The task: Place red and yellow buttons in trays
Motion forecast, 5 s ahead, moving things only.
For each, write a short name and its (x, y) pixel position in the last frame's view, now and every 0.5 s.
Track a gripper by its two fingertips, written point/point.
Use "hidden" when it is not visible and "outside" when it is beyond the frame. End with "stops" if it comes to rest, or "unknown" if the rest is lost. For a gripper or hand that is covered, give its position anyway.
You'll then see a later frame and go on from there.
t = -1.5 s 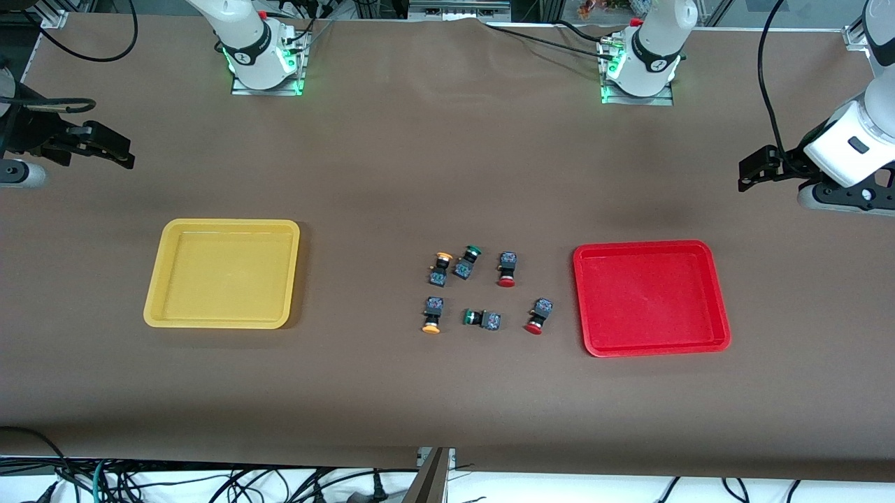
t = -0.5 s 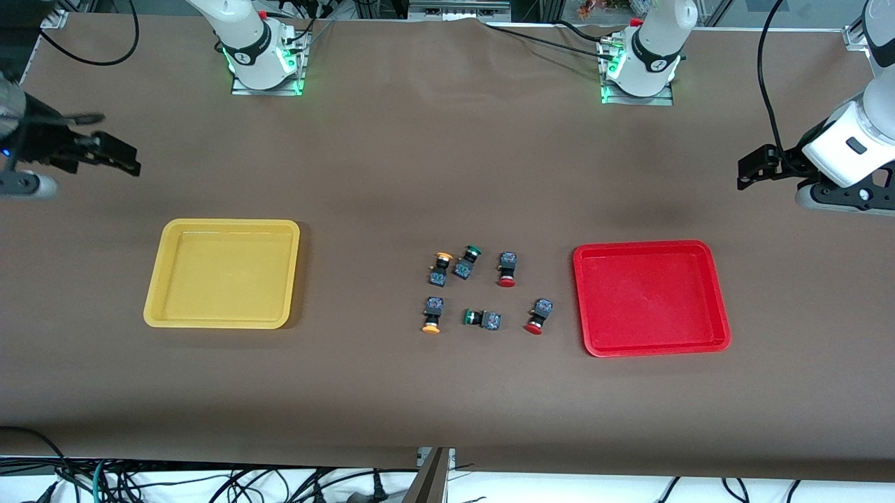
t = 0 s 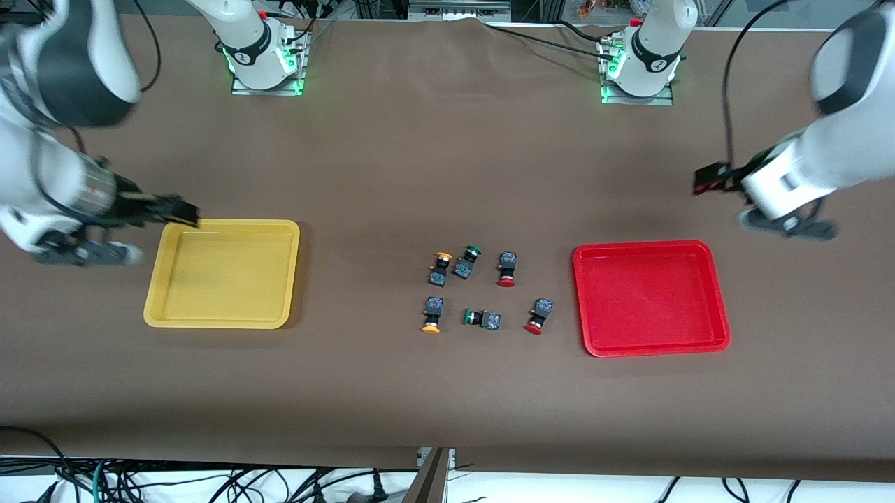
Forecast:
yellow push button: (441, 268) (441, 268) (441, 268) (441, 268) (441, 268) (433, 269) (389, 275) (346, 281) (291, 285) (200, 276) (197, 272)
red push button: (538, 316) (538, 316) (538, 316) (538, 316) (538, 316) hidden hidden hidden hidden (660, 305) (660, 305)
robot's left gripper: (693, 192)/(741, 201) (591, 259)/(631, 272) (528, 298)/(564, 314) (521, 306)/(552, 322) (525, 312)/(540, 320) (572, 303)/(589, 311) (648, 294)/(663, 304) (652, 297)/(669, 310) (605, 282)/(641, 302) (506, 266)/(543, 272) (491, 267)/(527, 268)
robot's right gripper: (149, 225)/(198, 226) (286, 267)/(326, 275) (369, 267)/(405, 277) (399, 267)/(435, 277) (412, 269)/(447, 278) (414, 270)/(448, 277) (427, 273)/(443, 277) (387, 292)/(404, 294) (278, 298)/(297, 296) (193, 282)/(210, 278) (186, 274)/(203, 272)

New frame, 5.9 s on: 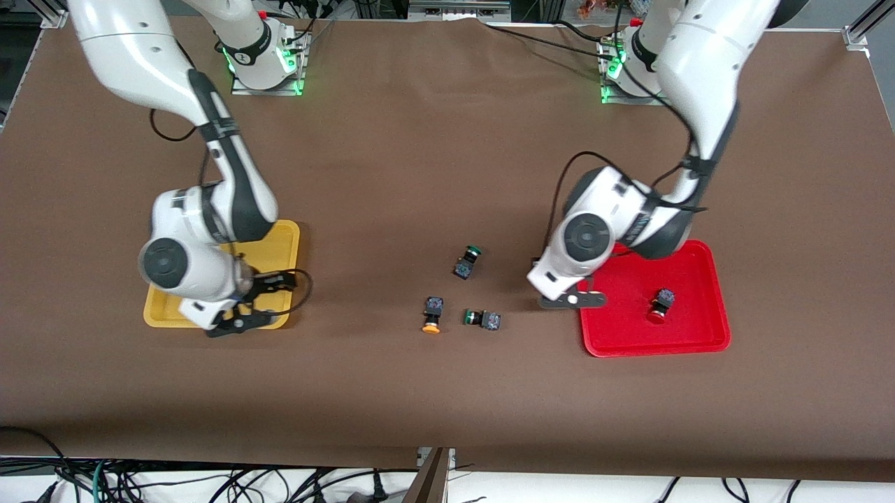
yellow push button: (432, 314) (432, 314) (432, 314) (432, 314) (432, 314) (356, 314) (283, 303) (245, 279) (238, 274) stops
robot's left gripper: (553, 269)/(571, 269) (622, 285)/(639, 290) (611, 292)/(632, 302) (648, 282)/(693, 298) (697, 244)/(751, 260) (740, 207)/(798, 216) (740, 183)/(795, 188) (724, 185)/(778, 186) (720, 183)/(775, 185) (712, 178)/(766, 181) (713, 179)/(767, 181)
robot's right gripper: (251, 297)/(289, 289) (351, 298)/(389, 296) (393, 305)/(431, 306) (410, 307)/(447, 306) (421, 310)/(438, 310) (372, 317)/(389, 318) (263, 293)/(279, 292) (228, 268)/(244, 267) (206, 270)/(237, 269) (125, 248)/(173, 242) (91, 190)/(145, 183)

